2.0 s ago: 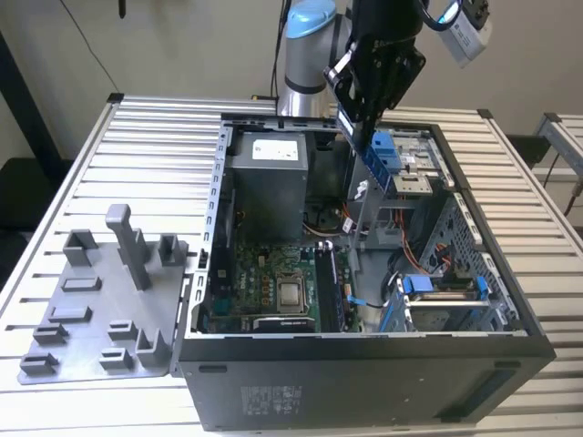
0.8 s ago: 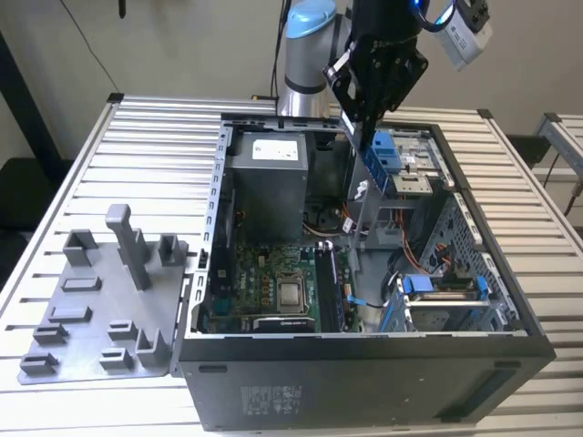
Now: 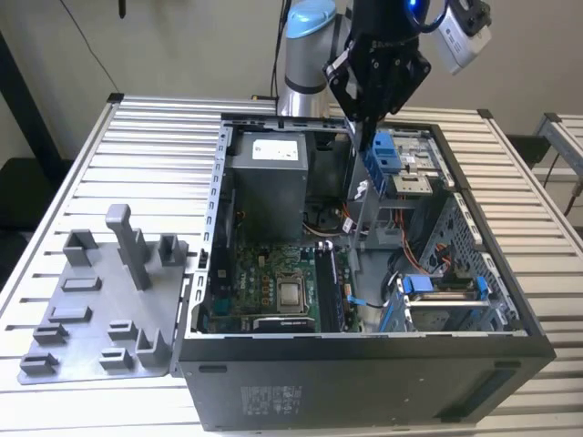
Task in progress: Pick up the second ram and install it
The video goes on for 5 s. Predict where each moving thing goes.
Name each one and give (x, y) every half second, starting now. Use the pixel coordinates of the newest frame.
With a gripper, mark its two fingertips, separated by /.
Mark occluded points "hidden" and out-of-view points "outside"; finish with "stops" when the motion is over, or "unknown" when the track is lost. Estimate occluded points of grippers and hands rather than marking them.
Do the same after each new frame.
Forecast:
blue RAM stick: (362, 151) (360, 152) (359, 152) (358, 153) (357, 154) (356, 155) (356, 157) (356, 160) (357, 170) (358, 181) (358, 189)
black two-finger gripper: (358, 150)/(364, 149) (357, 151)/(363, 150) (355, 151)/(362, 150) (354, 151)/(361, 150) (353, 151)/(360, 151) (353, 152)/(360, 152) (353, 154)/(360, 154) (353, 158)/(360, 158) (353, 168)/(361, 168) (354, 178)/(361, 178) (354, 185)/(362, 185)

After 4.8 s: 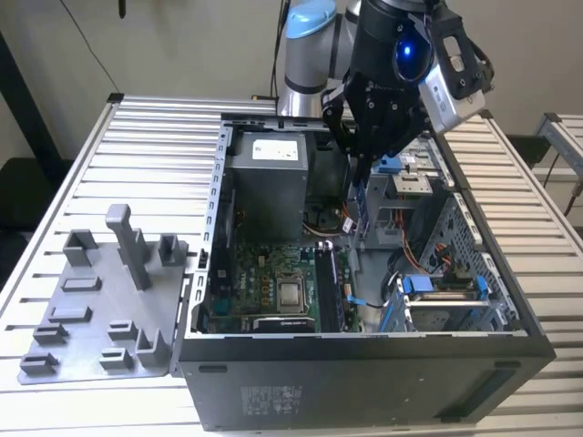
blue RAM stick: (358, 188) (358, 190) (358, 191) (358, 191) (358, 192) (358, 193) (357, 194) (357, 196) (357, 199) stops
black two-finger gripper: (354, 185)/(362, 185) (354, 186)/(362, 186) (354, 187)/(362, 187) (354, 188)/(362, 188) (354, 188)/(362, 188) (354, 189)/(361, 189) (354, 191)/(361, 191) (353, 192)/(361, 192) (353, 194)/(361, 194) (353, 197)/(360, 197) (352, 199)/(359, 199)

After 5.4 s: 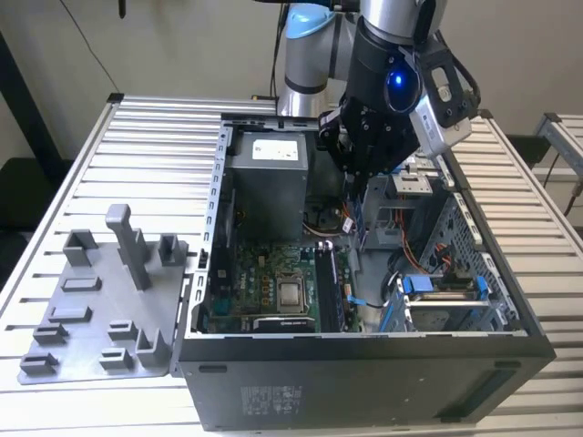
blue RAM stick: (355, 205) (355, 208) (354, 210) (354, 213) (353, 216) (353, 218) (353, 220) (353, 221) (352, 223) stops
black two-finger gripper: (352, 200)/(359, 200) (351, 203)/(358, 203) (351, 206)/(358, 206) (350, 208)/(358, 208) (350, 211)/(357, 211) (350, 213)/(357, 213) (349, 215)/(357, 215) (349, 217)/(356, 217) (349, 219)/(356, 219) stops

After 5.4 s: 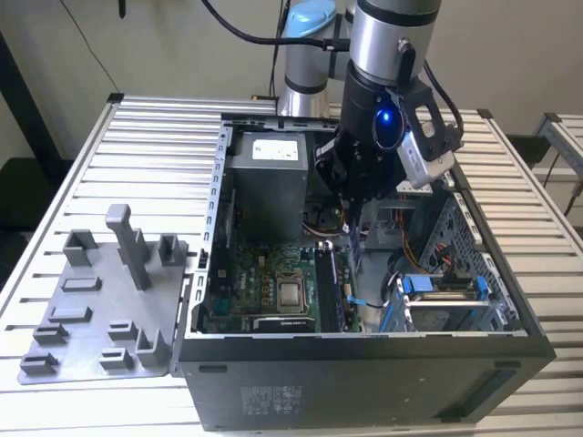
blue RAM stick: (352, 228) (351, 231) (350, 235) (348, 240) (347, 242) (347, 244) (346, 246) (345, 248) (343, 251) (342, 254) (340, 256)
black two-finger gripper: (348, 223)/(355, 223) (347, 226)/(355, 226) (346, 230)/(353, 230) (344, 235)/(352, 235) (344, 237)/(351, 237) (343, 239)/(350, 239) (342, 240)/(350, 240) (342, 242)/(349, 242) (340, 245)/(347, 245) (338, 249)/(345, 249) (336, 251)/(343, 251)

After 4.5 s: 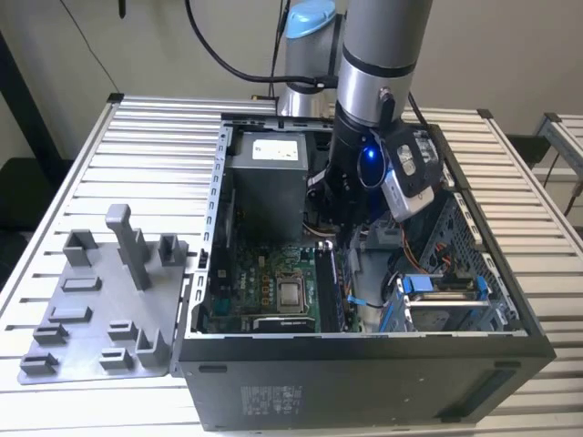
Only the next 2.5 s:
blue RAM stick: (342, 254) (340, 256) (338, 259) (336, 261) (335, 264) (334, 266)
black two-finger gripper: (338, 249)/(345, 249) (336, 251)/(343, 251) (334, 253)/(341, 253) (332, 255)/(340, 255) (331, 258)/(339, 258) (331, 260)/(338, 260)

